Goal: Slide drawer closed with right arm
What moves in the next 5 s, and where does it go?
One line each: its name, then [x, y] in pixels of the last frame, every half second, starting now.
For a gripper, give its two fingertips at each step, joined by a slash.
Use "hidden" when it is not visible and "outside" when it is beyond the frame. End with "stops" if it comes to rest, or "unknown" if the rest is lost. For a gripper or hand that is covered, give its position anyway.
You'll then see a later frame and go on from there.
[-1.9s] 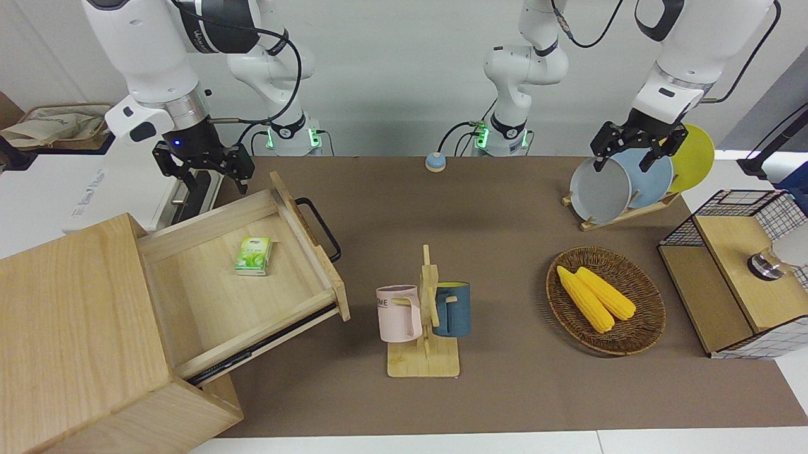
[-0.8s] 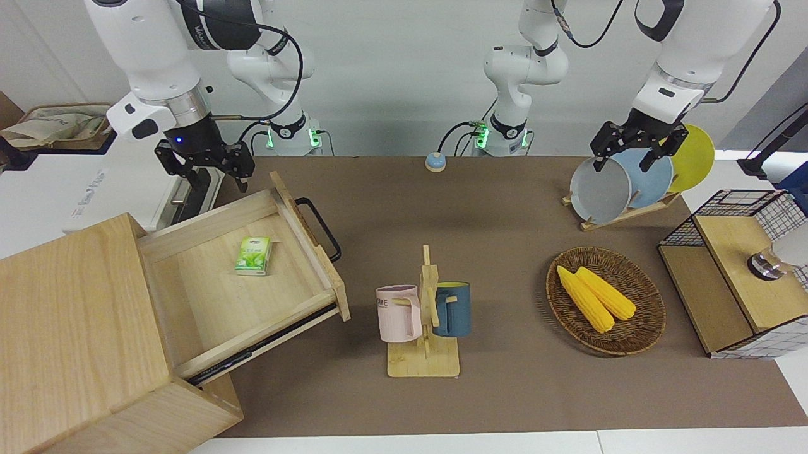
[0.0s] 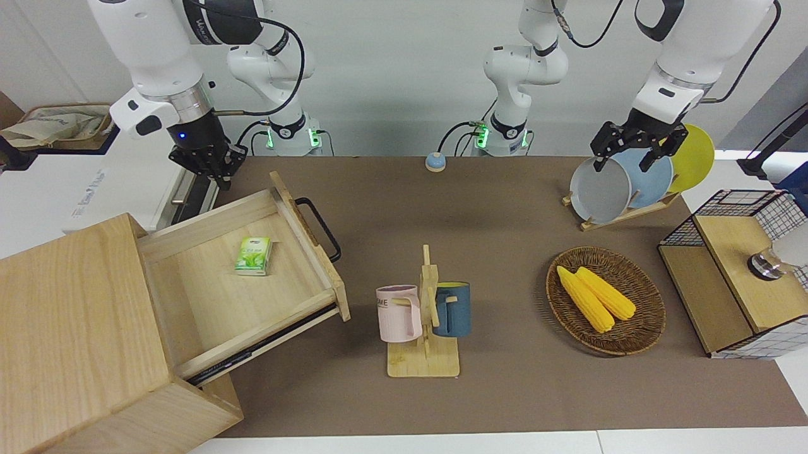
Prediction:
wooden drawer with black handle: [236, 277] [236, 277] [236, 277] [236, 277] [236, 277] [236, 277] [236, 277] [218, 286] [199, 295] [174, 307] [144, 322]
small green packet: [254, 256] [254, 256] [254, 256] [254, 256] [254, 256] [254, 256] [254, 256] [234, 264] [214, 273] [187, 285] [155, 299]
robot's right gripper: [226, 187]/[226, 187] [246, 171]/[247, 171] [302, 162]/[302, 162] [343, 184]/[344, 184] [358, 206]/[359, 206] [364, 230]/[365, 231] [357, 246]/[357, 247] [343, 258]/[343, 259] [314, 268]/[314, 269] [279, 278]/[280, 278] [250, 284]/[250, 285]

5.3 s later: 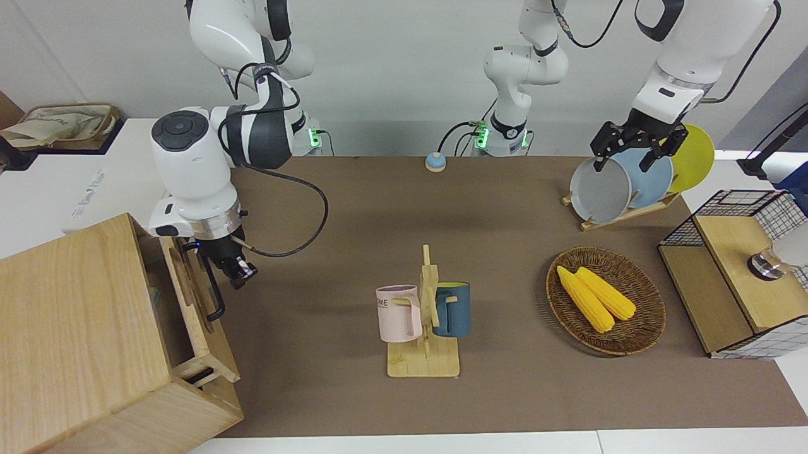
wooden drawer with black handle: [128, 329] [114, 335] [101, 342] stops
robot's right gripper: [238, 286]/[238, 286] [226, 289]/[226, 289] [212, 289]/[212, 289] [210, 289]/[210, 289] [210, 288]/[210, 289] [224, 286]/[225, 286] [262, 265]/[262, 265] [282, 226]/[283, 226] [259, 187]/[260, 187] [235, 180]/[236, 180] [224, 181]/[249, 178]

